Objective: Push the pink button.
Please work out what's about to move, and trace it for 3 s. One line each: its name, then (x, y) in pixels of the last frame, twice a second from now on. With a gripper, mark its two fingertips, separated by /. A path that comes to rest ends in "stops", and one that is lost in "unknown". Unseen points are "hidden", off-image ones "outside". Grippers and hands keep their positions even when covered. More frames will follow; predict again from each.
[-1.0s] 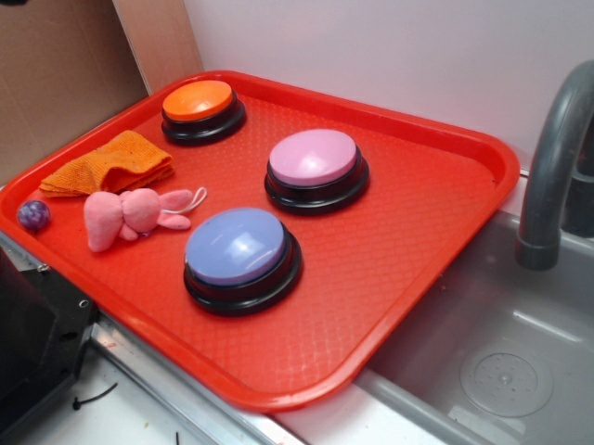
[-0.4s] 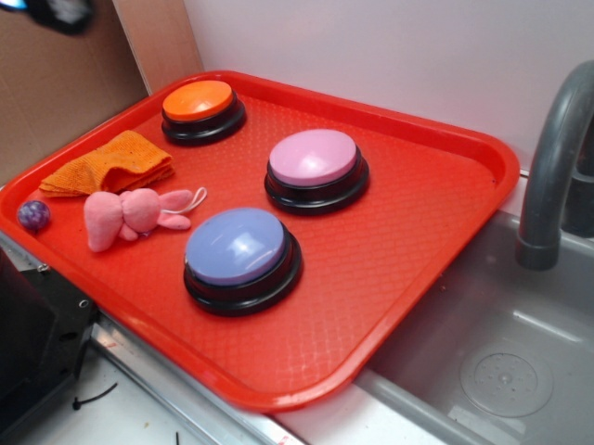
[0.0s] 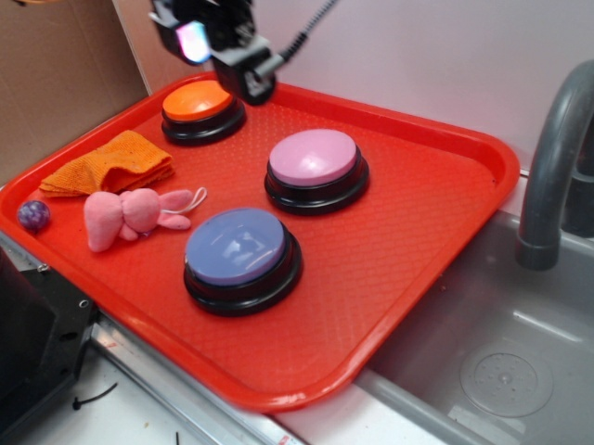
robot's right gripper: (207, 66)/(256, 94) (234, 81)/(281, 113) (283, 109)/(327, 143) (322, 141)/(368, 176) (318, 139)/(360, 176) (300, 91)/(347, 128) (280, 58)/(333, 91)

